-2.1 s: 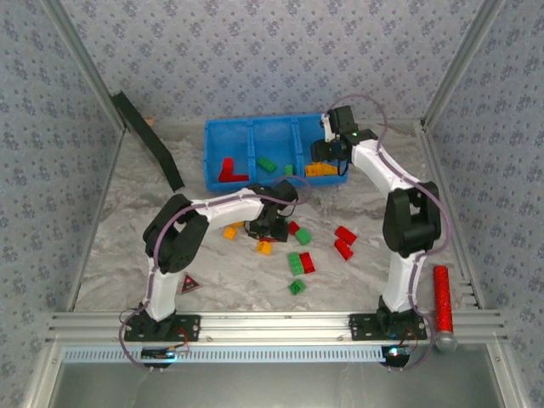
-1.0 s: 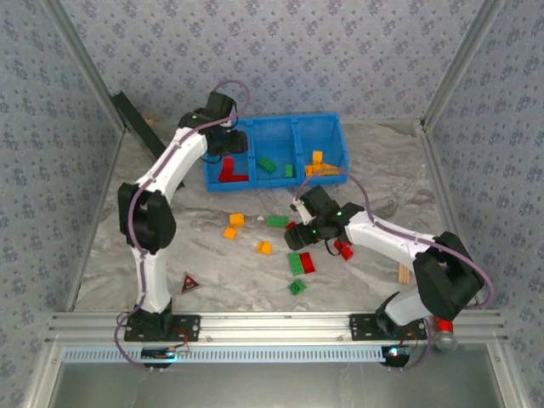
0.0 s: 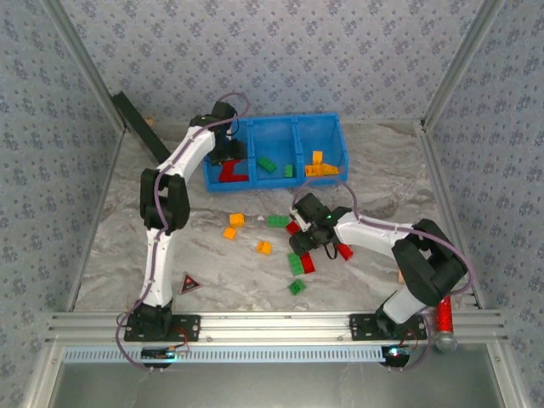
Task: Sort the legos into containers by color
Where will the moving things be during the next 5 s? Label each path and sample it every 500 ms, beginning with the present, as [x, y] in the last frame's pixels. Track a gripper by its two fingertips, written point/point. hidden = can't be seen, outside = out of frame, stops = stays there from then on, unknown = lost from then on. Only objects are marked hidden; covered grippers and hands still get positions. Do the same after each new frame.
long red brick: [233, 158] [233, 160] [236, 164] [238, 168] [238, 168] [238, 168] [238, 168] [238, 168] [238, 168] [238, 168] hidden
small red brick: [228, 162] [228, 162] [228, 158] [229, 153] stops
robot's left gripper: [223, 163]/[239, 159] [222, 163]/[240, 159] [220, 151]/[241, 147] [217, 151]/[239, 147] [227, 196]/[251, 195] [245, 235]/[269, 237] [253, 233]/[277, 235] [260, 224]/[283, 225] [259, 220]/[282, 219] [257, 218]/[280, 217] [251, 218]/[274, 216]
robot's right gripper: [298, 245]/[315, 235] [299, 238]/[311, 232] [304, 232]/[312, 228] [316, 196]/[324, 193] [313, 159]/[322, 158] [312, 156]/[320, 155] [309, 159]/[325, 157] [313, 157]/[331, 155] [311, 163]/[328, 162] [315, 161]/[324, 161] [318, 160]/[324, 160]

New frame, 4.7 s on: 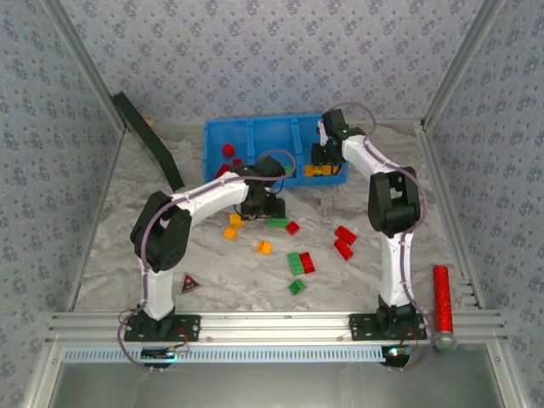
blue three-compartment bin: [275, 152] [275, 152] [275, 152] [275, 152] [275, 152] [275, 156] [275, 175] [275, 194] [271, 191] [269, 189] [269, 187]
long red brick: [238, 168] hidden hidden hidden hidden hidden hidden [233, 200] hidden hidden hidden
long red brick: [224, 173] hidden hidden hidden hidden hidden hidden [218, 199] [216, 197] stops
long red brick: hidden hidden hidden hidden [239, 178] hidden hidden [228, 209] [225, 207] stops
small red brick: [292, 228] [292, 228] [292, 228] [292, 228] [292, 228] [292, 229] [291, 237] [290, 245] stops
long green brick: hidden hidden hidden [267, 164] [267, 164] [267, 167] [266, 184] [266, 201] [263, 199] stops
small green brick: [289, 171] [289, 171] [289, 171] [289, 171] [289, 171] [289, 175] [286, 196] [284, 218] [281, 215] [279, 212] [280, 210]
long green brick: [277, 221] [277, 221] [277, 221] [277, 221] [277, 221] [277, 223] [276, 231] [275, 240] stops
orange brick: hidden hidden hidden [326, 154] [326, 155] [327, 165] [328, 194] [329, 223] [326, 219] [324, 216] [325, 212]
cluster of orange bricks: [321, 170] [321, 170] [321, 170] [321, 170] [321, 170] [321, 175] [319, 201] [316, 226] [312, 223] [311, 219] [311, 216]
robot's left gripper: [254, 218]/[277, 216] [251, 219]/[274, 218] [248, 219]/[271, 217] [236, 209]/[259, 205] [227, 212]/[251, 208] [231, 202]/[254, 198] stops
robot's right gripper: [317, 160]/[324, 160] [318, 160]/[323, 159] [319, 148]/[323, 148] [310, 136]/[324, 134] [306, 135]/[323, 135] [305, 149]/[318, 149] [309, 188]/[324, 186] [316, 196]/[325, 193] [314, 193]/[328, 188] [308, 185]/[318, 181] [312, 183]/[316, 181]

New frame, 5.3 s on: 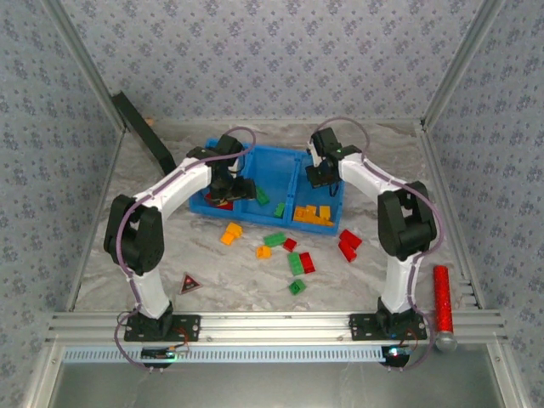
blue three-compartment bin: [269, 187] [269, 187] [269, 187] [269, 187] [269, 187] [269, 187] [268, 180] [267, 175] stops
small red brick: [290, 245] [290, 245] [290, 245] [290, 245] [290, 245] [290, 245] [290, 245] [298, 244] [303, 243] [303, 243] hidden
small green brick: hidden [292, 162] [269, 179] [264, 188] [266, 193] [266, 194] [266, 188] [265, 184] [265, 184] hidden [264, 185]
small green brick: [280, 210] [280, 210] [280, 210] [280, 210] [280, 210] hidden hidden hidden hidden [280, 199] [279, 198]
long green brick: [275, 240] [275, 240] [275, 240] [275, 240] [275, 240] [275, 240] hidden [275, 240] [273, 240] [267, 228] hidden
orange brick: [325, 212] [325, 212] [325, 212] [325, 212] [325, 212] [325, 211] [324, 202] [324, 196] stops
cluster of orange bricks: [311, 216] [311, 216] [311, 216] [311, 216] [311, 216] [311, 215] [311, 206] [311, 201] stops
robot's left gripper: [228, 203]/[250, 198] [227, 201]/[250, 197] [211, 196]/[234, 190] [202, 226]/[225, 219] [235, 242]/[258, 245] [251, 245]/[273, 252] [254, 242]/[276, 249] [266, 231]/[285, 242] [269, 237]/[279, 244] [266, 234]/[272, 236] [257, 175]/[263, 175]
robot's right gripper: [316, 180]/[319, 179] [303, 169]/[307, 168] [267, 182]/[270, 180] [260, 195]/[272, 188] [275, 179]/[291, 173] [293, 184]/[316, 179] [291, 173]/[305, 171] [297, 172]/[315, 169] [326, 178]/[348, 175] [320, 211]/[342, 205] [285, 240]/[304, 228]

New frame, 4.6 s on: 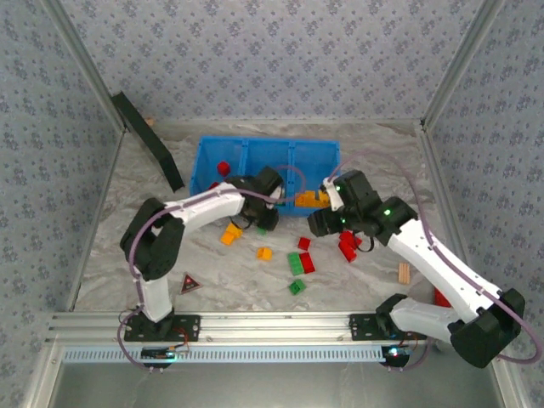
long green brick: [265, 225] hidden [276, 177] stops
orange brick: [264, 253] [264, 253] [264, 253] hidden hidden hidden hidden hidden [312, 174] stops
robot's left gripper: [265, 222]/[271, 225] [255, 176]/[261, 177] [254, 179]/[267, 179] [253, 167]/[270, 167] [217, 163]/[236, 160] [214, 204]/[233, 203] [257, 249]/[277, 251] [287, 237]/[306, 241] [294, 237]/[312, 244] [297, 242]/[304, 245] [271, 199]/[278, 200]
robot's right gripper: [314, 221]/[336, 214] [280, 245]/[297, 231] [259, 268]/[269, 244] [260, 265]/[267, 243] [260, 255]/[262, 248] [300, 189]/[307, 182] [306, 171]/[313, 167] [300, 175]/[317, 167] [314, 149]/[335, 142] [347, 191]/[370, 188] [325, 255]/[345, 254]

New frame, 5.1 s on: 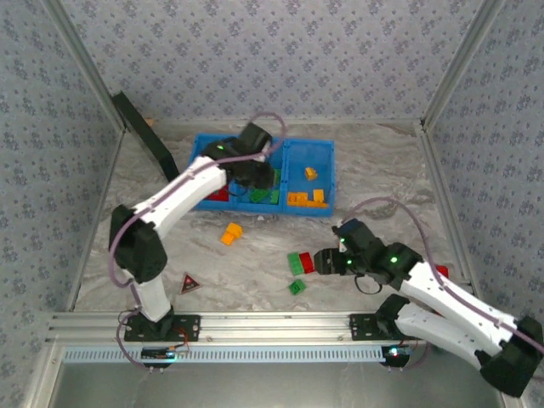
small green brick: [297, 287] [297, 287] [297, 287] hidden hidden hidden hidden hidden [247, 190] stops
robot's left gripper: [261, 182]/[268, 183] [199, 157]/[206, 155] [210, 167]/[219, 165] [207, 165]/[222, 162] [196, 181]/[213, 178] [207, 236]/[224, 236] [237, 255]/[254, 258] [287, 241]/[304, 250] [339, 235]/[357, 247] [329, 252]/[351, 257] [336, 255]/[358, 256]
robot's right gripper: [318, 262]/[337, 260] [291, 285]/[314, 285] [286, 289]/[308, 290] [296, 289]/[308, 289] [303, 281]/[311, 280] [274, 194]/[281, 192] [247, 177]/[258, 171] [246, 171]/[265, 159] [307, 146]/[336, 138] [336, 162]/[364, 159] [335, 161]/[363, 158]

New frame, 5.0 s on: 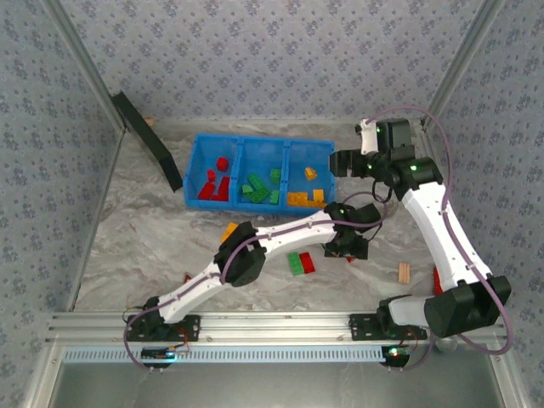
long red brick: [348, 251] [340, 251] [312, 231] hidden hidden hidden hidden hidden hidden [218, 179] [218, 182]
robot's left gripper: [336, 255]/[358, 256] [335, 253]/[342, 253] [305, 230]/[312, 232] [255, 208]/[262, 210] [246, 202]/[253, 204] [239, 198]/[246, 199] [244, 198]/[251, 198] [211, 175]/[218, 174] [211, 179]/[217, 178] [209, 180]/[224, 177] [204, 167]/[220, 164]
robot's right gripper: [335, 161]/[363, 158] [337, 162]/[365, 159] [346, 173]/[374, 173] [290, 194]/[312, 194] [277, 173]/[302, 173] [262, 154]/[284, 155] [262, 130]/[282, 132] [329, 160]/[354, 162] [292, 241]/[315, 234] [277, 259]/[298, 248] [282, 260]/[299, 249]

